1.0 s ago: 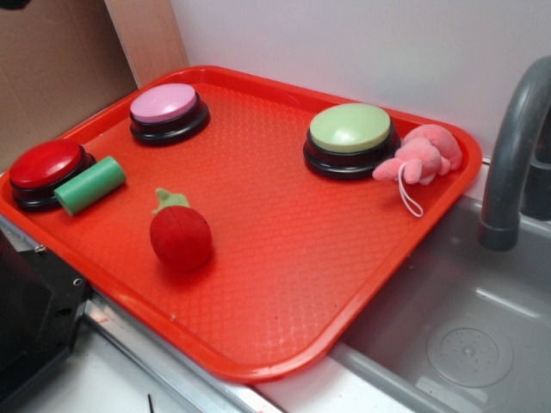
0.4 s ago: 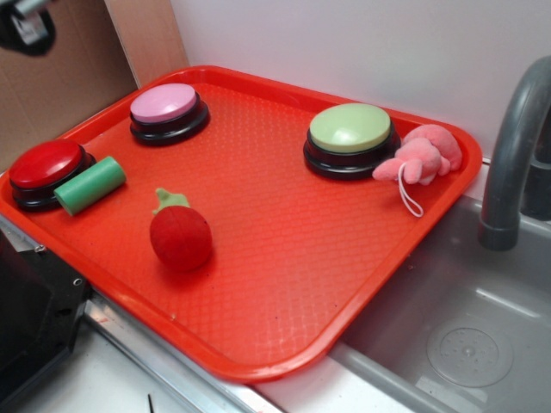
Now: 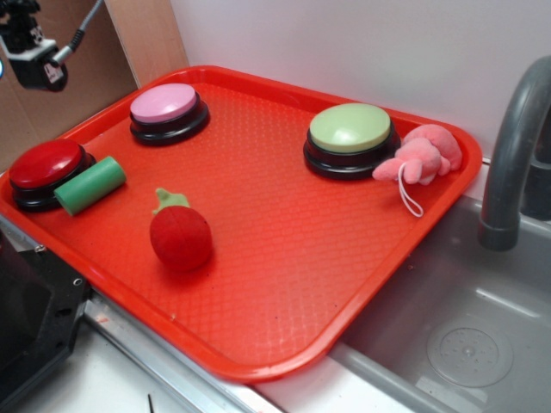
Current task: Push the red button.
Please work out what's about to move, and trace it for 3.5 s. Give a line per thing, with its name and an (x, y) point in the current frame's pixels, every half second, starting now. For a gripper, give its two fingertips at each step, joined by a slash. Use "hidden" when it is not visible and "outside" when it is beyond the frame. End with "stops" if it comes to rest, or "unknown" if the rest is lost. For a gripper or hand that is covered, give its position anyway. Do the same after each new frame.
robot's right gripper: outside/(49, 85) (19, 121)/(63, 132) (25, 144)/(67, 157) (34, 144)/(74, 159) (26, 141)/(66, 154) (24, 130)/(66, 143) (20, 118)/(62, 132) (19, 102)/(62, 115)

